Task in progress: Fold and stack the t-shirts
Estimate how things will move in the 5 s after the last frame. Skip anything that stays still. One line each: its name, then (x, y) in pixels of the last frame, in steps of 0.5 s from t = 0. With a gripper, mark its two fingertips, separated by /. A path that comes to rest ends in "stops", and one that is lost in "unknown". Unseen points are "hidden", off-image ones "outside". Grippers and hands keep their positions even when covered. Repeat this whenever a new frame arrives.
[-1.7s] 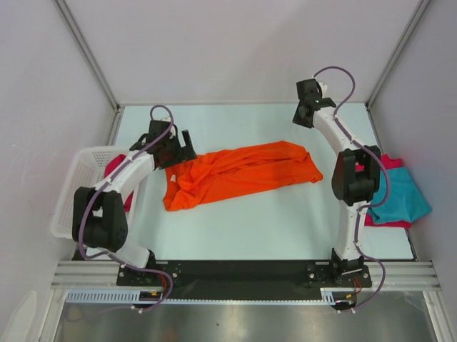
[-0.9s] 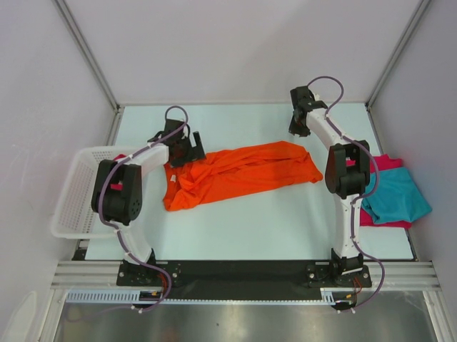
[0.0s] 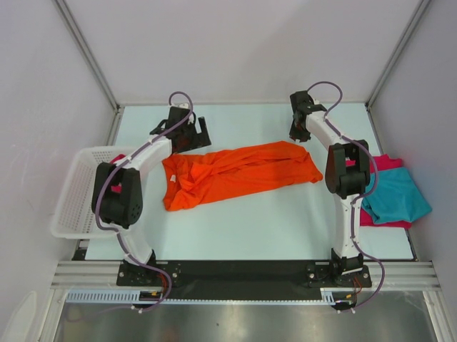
robot's left gripper: (189, 149)/(210, 143) (193, 162)/(211, 157) (202, 167)/(202, 167) (204, 180)/(204, 180) (189, 196)/(210, 193) (185, 191)/(207, 188) (185, 188)/(208, 185) (185, 188)/(208, 185) (186, 190)/(208, 187) (185, 191)/(207, 188) (182, 191)/(204, 188)
robot's right gripper: (297, 140)/(300, 141) (298, 143)/(300, 143) (299, 144)/(302, 145) (300, 145)/(302, 145) (299, 139)/(302, 140) (285, 131)/(289, 132) (283, 148)/(287, 149) (283, 150)/(283, 150) (294, 138)/(294, 138) (287, 143)/(295, 144) (290, 143)/(298, 144)

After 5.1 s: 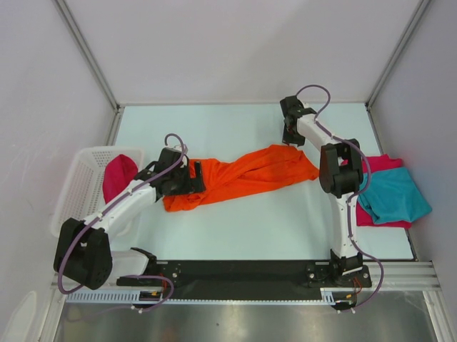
orange t-shirt: (240, 177) (240, 177) (240, 177) (239, 178) (236, 180) (232, 181) stops
robot's left gripper: (182, 191)/(204, 188) (180, 190)/(203, 187) (178, 189)/(201, 186) (179, 189)/(202, 185) (178, 188)/(201, 184) (178, 189)/(201, 186) (183, 191)/(202, 188) (186, 186)/(186, 186) (186, 187)/(186, 187) (175, 183)/(175, 183) (165, 186)/(165, 186)
robot's right gripper: (290, 144)/(298, 145) (288, 148)/(295, 149) (290, 149)/(290, 149) (299, 146)/(299, 146) (304, 166)/(304, 166) (310, 173)/(310, 173) (311, 176)/(311, 176) (311, 176)/(311, 176) (314, 174)/(314, 174) (316, 176)/(316, 176) (316, 178)/(316, 178)

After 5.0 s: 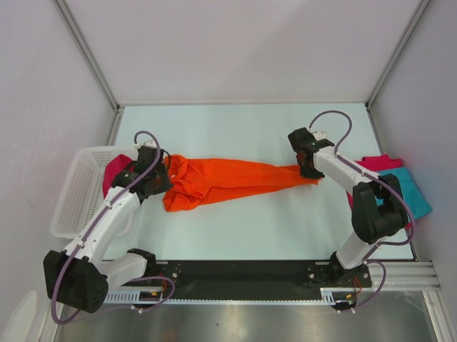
orange t-shirt: (229, 180) (230, 181) (231, 182) (232, 182) (232, 182) (232, 182) (236, 177) stops
robot's left gripper: (166, 185)/(166, 185) (162, 188)/(162, 188) (162, 189)/(165, 188) (152, 193)/(176, 185) (153, 193)/(177, 184) (153, 193)/(177, 185) (153, 193)/(177, 185) (151, 193)/(175, 185) (154, 191)/(177, 183) (172, 189)/(192, 179) (178, 165)/(199, 156)
robot's right gripper: (316, 178)/(316, 178) (323, 179)/(323, 179) (317, 182)/(319, 183) (315, 172)/(319, 172) (309, 167)/(312, 168) (308, 166)/(308, 166) (308, 147)/(308, 147) (308, 146)/(308, 146) (306, 141)/(311, 142) (284, 133)/(290, 133) (285, 149)/(290, 149)

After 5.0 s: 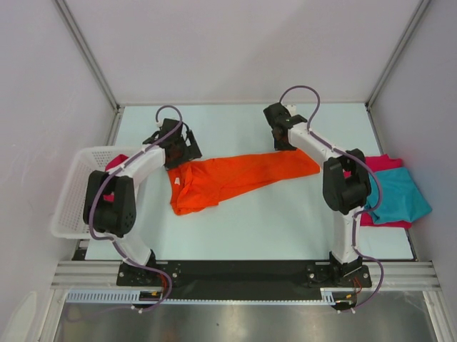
orange t-shirt: (236, 175) (236, 175) (236, 175) (236, 175) (236, 175) (236, 175) (238, 175) (236, 174) (235, 171) (234, 167) (234, 162)
robot's left gripper: (178, 165)/(199, 157) (188, 166)/(188, 166) (177, 175)/(177, 175) (156, 186)/(178, 176) (172, 176)/(194, 167) (191, 200)/(213, 194) (190, 201)/(210, 191) (180, 189)/(195, 173) (174, 174)/(189, 158) (176, 161)/(191, 146) (181, 140)/(194, 126)

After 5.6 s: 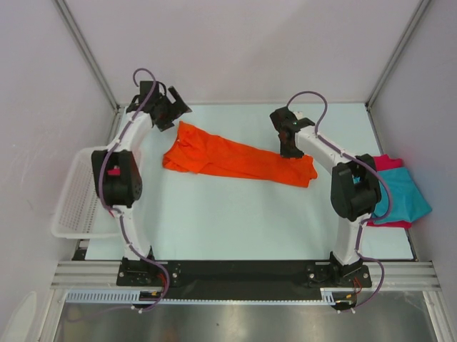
orange t-shirt: (234, 157) (234, 157) (231, 158) (225, 168) (220, 190) stops
robot's left gripper: (175, 124)/(191, 111) (177, 146)/(195, 133) (175, 160)/(195, 149) (171, 162)/(190, 151) (170, 166)/(189, 154) (165, 166)/(184, 153) (161, 166)/(180, 154) (161, 173)/(181, 160) (165, 178)/(186, 169) (163, 183)/(185, 174) (161, 184)/(184, 176)
robot's right gripper: (291, 157)/(296, 157) (290, 173)/(294, 173) (279, 181)/(283, 181) (253, 211)/(257, 211) (238, 247)/(243, 246) (214, 186)/(221, 185) (223, 171)/(229, 170) (221, 155)/(227, 155) (209, 146)/(214, 146) (208, 154)/(212, 155) (231, 145)/(234, 146)

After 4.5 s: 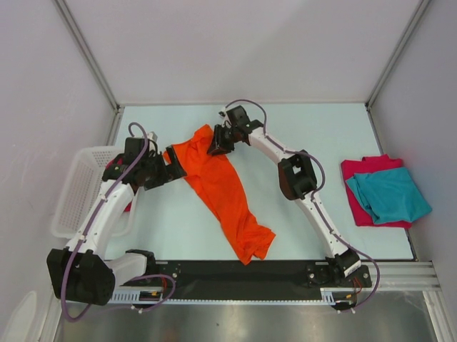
orange t-shirt: (220, 190) (221, 189) (221, 189) (221, 189) (221, 189) (231, 181) (244, 168) stops
robot's left gripper: (164, 182)/(185, 174) (162, 184)/(184, 176) (160, 184)/(183, 177) (161, 185)/(184, 177) (162, 185)/(184, 177) (161, 184)/(183, 177) (160, 184)/(183, 177) (163, 188)/(185, 181) (173, 192)/(194, 185) (213, 217)/(234, 216) (230, 235)/(252, 236)
robot's right gripper: (208, 154)/(212, 155) (228, 147)/(231, 147) (262, 134)/(266, 135) (228, 147)/(233, 149) (217, 155)/(217, 155) (234, 143)/(234, 143) (260, 130)/(264, 132) (267, 139)/(273, 142) (258, 200)/(265, 201) (263, 209)/(270, 210) (268, 216)/(275, 217)

